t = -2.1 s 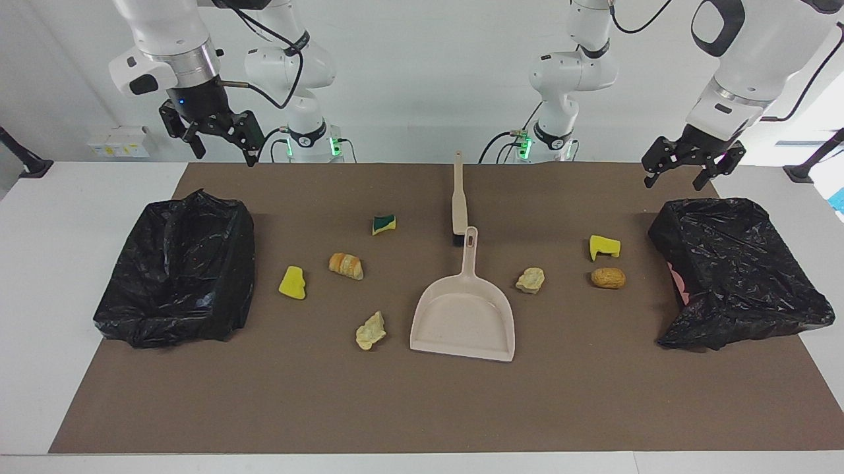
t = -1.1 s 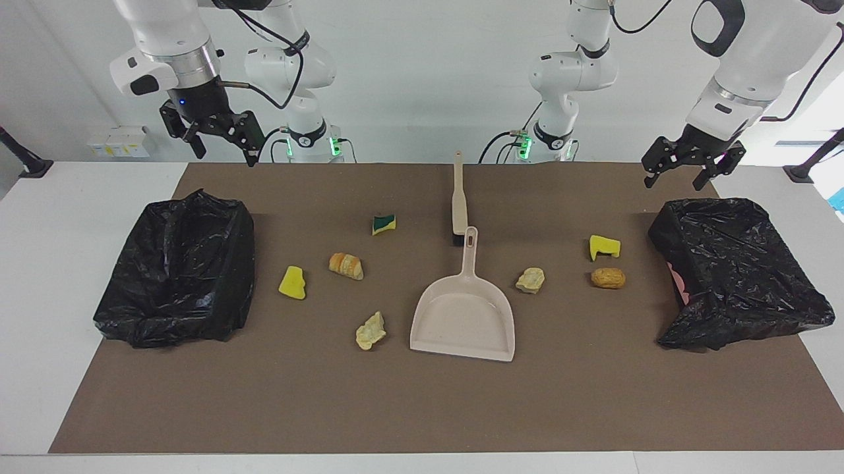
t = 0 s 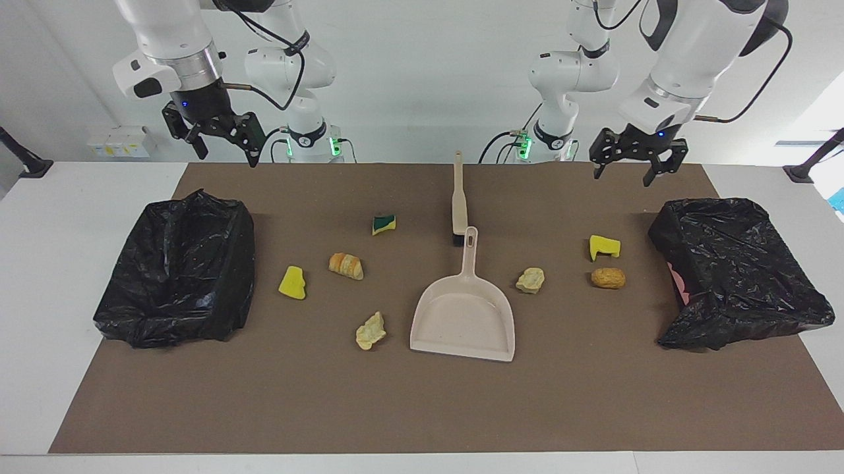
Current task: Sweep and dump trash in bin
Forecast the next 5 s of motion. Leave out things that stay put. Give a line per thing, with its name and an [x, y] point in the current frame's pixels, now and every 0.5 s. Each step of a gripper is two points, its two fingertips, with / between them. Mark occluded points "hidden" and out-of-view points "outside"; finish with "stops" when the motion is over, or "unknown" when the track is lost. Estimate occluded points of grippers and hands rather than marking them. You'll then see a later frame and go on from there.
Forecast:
beige dustpan: [463, 313] [463, 313] [463, 313] [463, 313] [463, 313] [463, 313] [463, 313] [463, 314] [463, 317] [464, 321] [441, 312]
beige hand brush: [459, 204] [459, 204] [459, 204] [459, 204] [459, 204] hidden hidden hidden hidden [514, 218] [571, 237]
robot's left gripper: [596, 176]/[642, 182] [520, 158]/[562, 164] [484, 149]/[521, 155] [457, 163]/[489, 169] [443, 179]/[473, 184] [451, 182]/[462, 183] [456, 181]/[464, 181] [460, 178]/[469, 178] [482, 181]/[491, 182] [507, 191]/[516, 192] [557, 208]/[567, 208]
robot's right gripper: [206, 156]/[253, 164] [214, 158]/[261, 164] [251, 183]/[297, 188] [334, 212]/[376, 218] [393, 238]/[433, 245] [436, 247]/[473, 251] [450, 251]/[484, 254] [459, 255]/[476, 256] [457, 259]/[469, 259] [425, 266]/[437, 261] [380, 285]/[387, 275]

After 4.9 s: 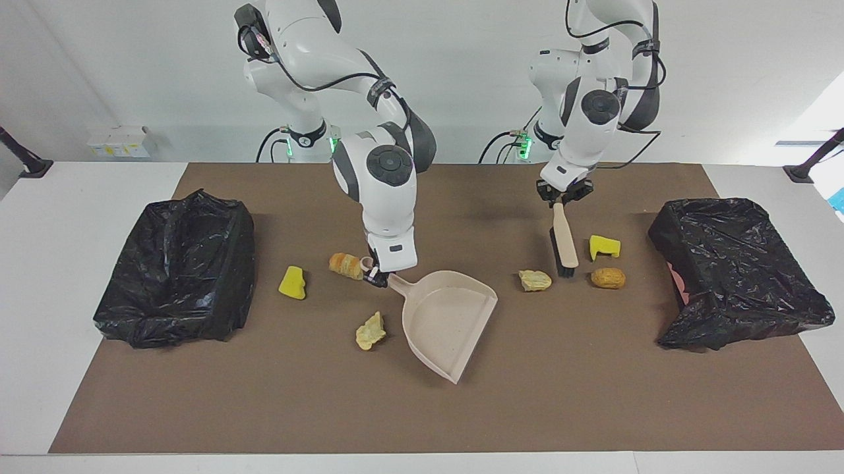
beige dustpan: [442, 316] [433, 290] [435, 275] [434, 280] [435, 283] [435, 286] [435, 286] [432, 287] [424, 281] stops
beige hand brush: [563, 236] [620, 242] [636, 241] [596, 250] [539, 252] [479, 251] [471, 245] [506, 232] [487, 208] [468, 219] [449, 243]
pale yellow food lump: [534, 280] [534, 280] [534, 280] [534, 280] [503, 285] [443, 294] [442, 292] [435, 293] [425, 289] [421, 288] [419, 290]
brown bread roll: [608, 278] [608, 278] [608, 278] [582, 276] [525, 273] [461, 272] [446, 267] [441, 266] [428, 262] [421, 260] [416, 263]
notched yellow sponge piece: [604, 246] [604, 246] [604, 245] [575, 235] [528, 235] [487, 238] [466, 237] [466, 238] [465, 239] [457, 246] [436, 262]
robot's left gripper: [550, 206]/[559, 206] [605, 216]/[614, 215] [617, 217]/[626, 216] [579, 227]/[589, 226] [525, 227]/[533, 227] [466, 222]/[475, 223] [453, 219]/[462, 219] [479, 214]/[486, 209] [458, 185]/[465, 180] [442, 202]/[449, 198] [421, 224]/[428, 221]
robot's right gripper: [383, 285]/[390, 275] [374, 282]/[375, 271] [380, 274]/[379, 263] [379, 278]/[379, 267] [379, 283]/[379, 272] [378, 284]/[378, 273] [377, 285]/[378, 274] [375, 287]/[374, 276] [366, 290]/[364, 280] [362, 293]/[360, 282] [360, 295]/[357, 284]

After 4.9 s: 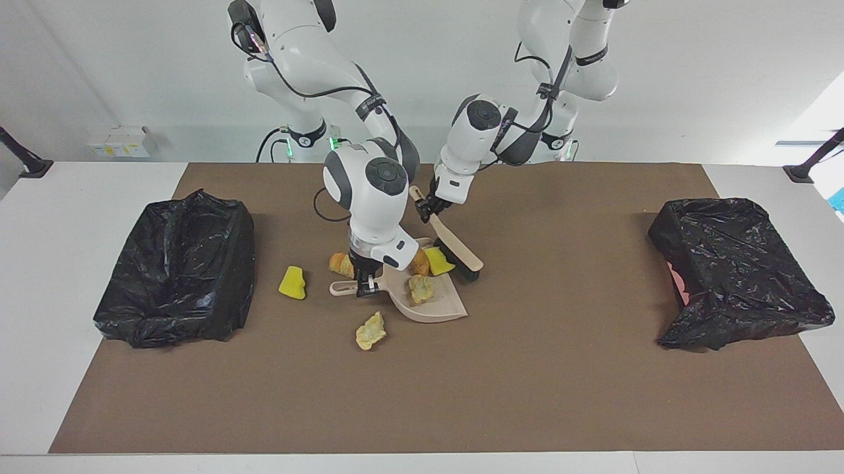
beige dustpan: [418, 282] [416, 284] [408, 290] [384, 295] [300, 278] [215, 251] [159, 237] [159, 227] [146, 218] [131, 212] [131, 208]
beige hand brush: [451, 241] [443, 255] [473, 259] [478, 250] [456, 221] [450, 208] stops
pale yellow food lump: [419, 290] [414, 295] [408, 299] [383, 303] [296, 286] [212, 257] [161, 241] [186, 233] [196, 239] [196, 246] [196, 246]
brown bread roll: [418, 262] [401, 270] [397, 273] [378, 273] [301, 253] [224, 224] [174, 212] [184, 206] [199, 208] [207, 211] [207, 211]
notched yellow sponge piece: [438, 261] [423, 272] [422, 276] [402, 280] [322, 264] [240, 238] [191, 228] [208, 224] stops
robot's left gripper: [424, 222]/[431, 218] [414, 232]/[422, 230] [448, 239]/[456, 236] [457, 230]/[466, 227] [438, 194]/[446, 193] [436, 191]/[450, 189] [443, 209]/[476, 206] [494, 235]/[528, 233] [565, 237]/[603, 237] [612, 221]/[653, 224] [622, 208]/[665, 210]
robot's right gripper: [360, 295]/[357, 284] [358, 296]/[355, 285] [351, 299]/[349, 288] [318, 298]/[320, 286] [220, 263]/[227, 251] [141, 232]/[151, 221] [76, 208]/[85, 198] [77, 202]/[82, 192] [69, 192]/[73, 181] [53, 173]/[59, 162] [51, 162]/[59, 151]

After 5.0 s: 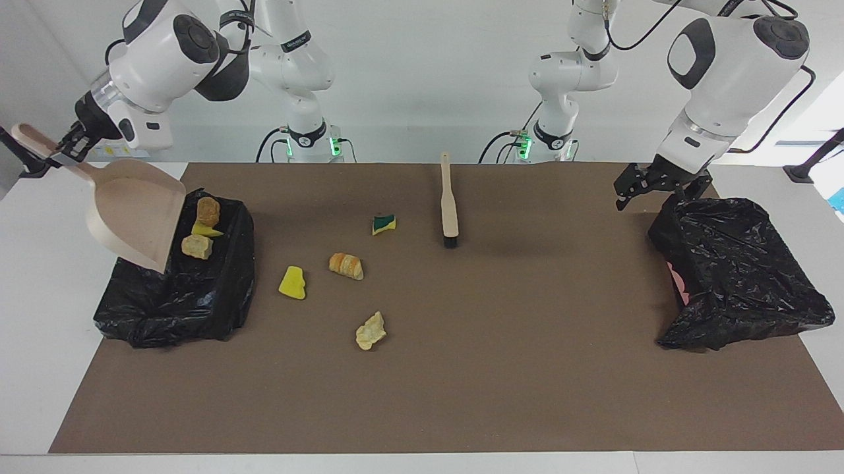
beige dustpan: [131, 208] [203, 237] [281, 277] [344, 320] [398, 334] [434, 340] [452, 342] [460, 341] stops
robot's left gripper: [622, 208]/[665, 210] [623, 204]/[667, 207] [626, 192]/[671, 196] [626, 177]/[671, 182] stops
robot's right gripper: [52, 163]/[59, 152] [131, 193]/[140, 183] [226, 227]/[238, 219] [303, 256]/[316, 251] [379, 260]/[392, 259] [434, 272]/[447, 272] [444, 277]/[457, 278] [449, 277]/[462, 277] [445, 247]/[473, 246] [435, 181]/[461, 181] [428, 169]/[452, 168]

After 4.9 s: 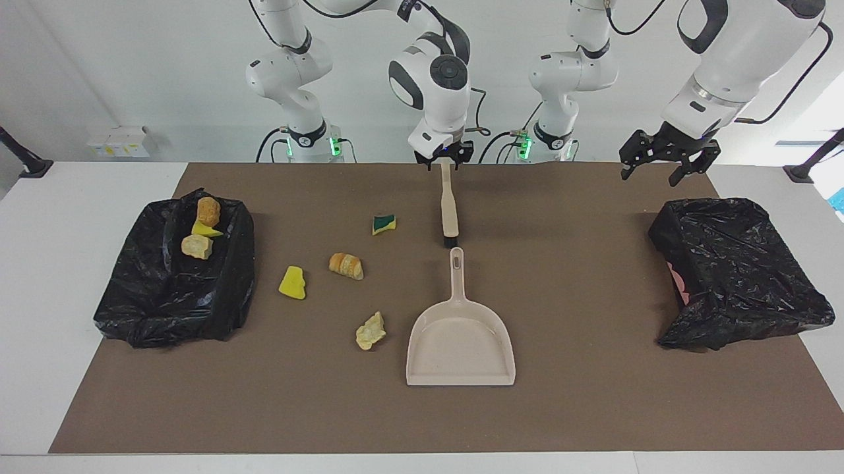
beige hand brush: [448, 207] [448, 207] [448, 207] [438, 202] [401, 194] [367, 186] [375, 191] [388, 208] [381, 231] [354, 249] [302, 264]
green and yellow sponge piece: [384, 224] [384, 224] [384, 224] [384, 224] [384, 224] [384, 224] [384, 224] [391, 229] [395, 251] [397, 262] [397, 262]
robot's left gripper: [626, 177]/[671, 182] [621, 177]/[666, 183] [570, 189]/[616, 199] [514, 228]/[556, 240] [457, 253]/[496, 263] [437, 260]/[474, 268] [435, 266]/[467, 273] [455, 272]/[460, 273] [456, 274]/[470, 277] [451, 281]/[469, 285] [475, 282]/[487, 285]
robot's right gripper: [431, 169]/[455, 168] [431, 171]/[454, 170] [437, 170]/[456, 169] [442, 169]/[450, 170] [409, 156]/[417, 158] [393, 151]/[400, 155] [408, 161]/[414, 167] [419, 180]/[425, 185] [424, 205]/[430, 210] [383, 198]/[391, 201] [314, 219]/[324, 221]

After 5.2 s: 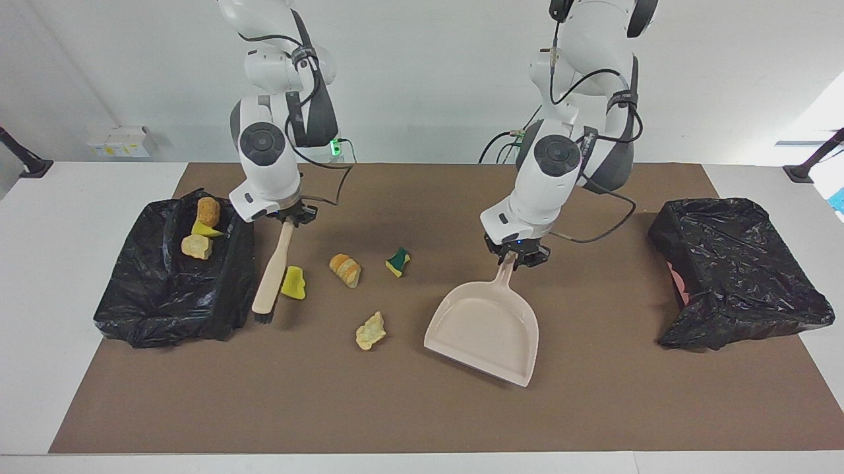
beige dustpan: [485, 327] [486, 294] [474, 275] [453, 253] [449, 253] [448, 256] [448, 265] stops
beige hand brush: [274, 271] [283, 261] [320, 252] [357, 241] [401, 224] [417, 222] [380, 253] [334, 301] [356, 323] [399, 303] [416, 284]
green and yellow sponge piece: [397, 262] [397, 262] [399, 262] [414, 260] [457, 247] [460, 248] [454, 256] [454, 257] [454, 259] [458, 253] [461, 250]
striped croissant piece: [346, 270] [348, 269] [357, 268] [393, 266] [439, 270] [457, 274] [459, 282] stops
yellow sponge wedge: [293, 283] [308, 279] [337, 271] [372, 263] [426, 255] [444, 258] [438, 267] [439, 269] [440, 272] [444, 264] [451, 257]
pale yellow dumpling: [371, 330] [371, 330] [371, 330] [371, 330] [371, 330] [371, 330] [371, 330] [372, 330] [380, 325] [419, 296] [436, 277]
robot's left gripper: [501, 264]/[513, 269] [534, 248]/[543, 257] [524, 241]/[530, 250] [504, 228]/[508, 237] [500, 230]/[504, 240] [497, 230]/[502, 239] [495, 234]/[502, 242] [495, 234]/[502, 242] [494, 234]/[501, 242] stops
robot's right gripper: [286, 222]/[297, 224] [274, 215]/[284, 216] [318, 207]/[327, 206] [358, 195]/[367, 195] [400, 179]/[409, 178] [413, 175]/[422, 173] [372, 209]/[382, 208] [315, 256]/[326, 254] [324, 289]/[334, 286] [374, 256]/[383, 252] [388, 237]/[397, 233]

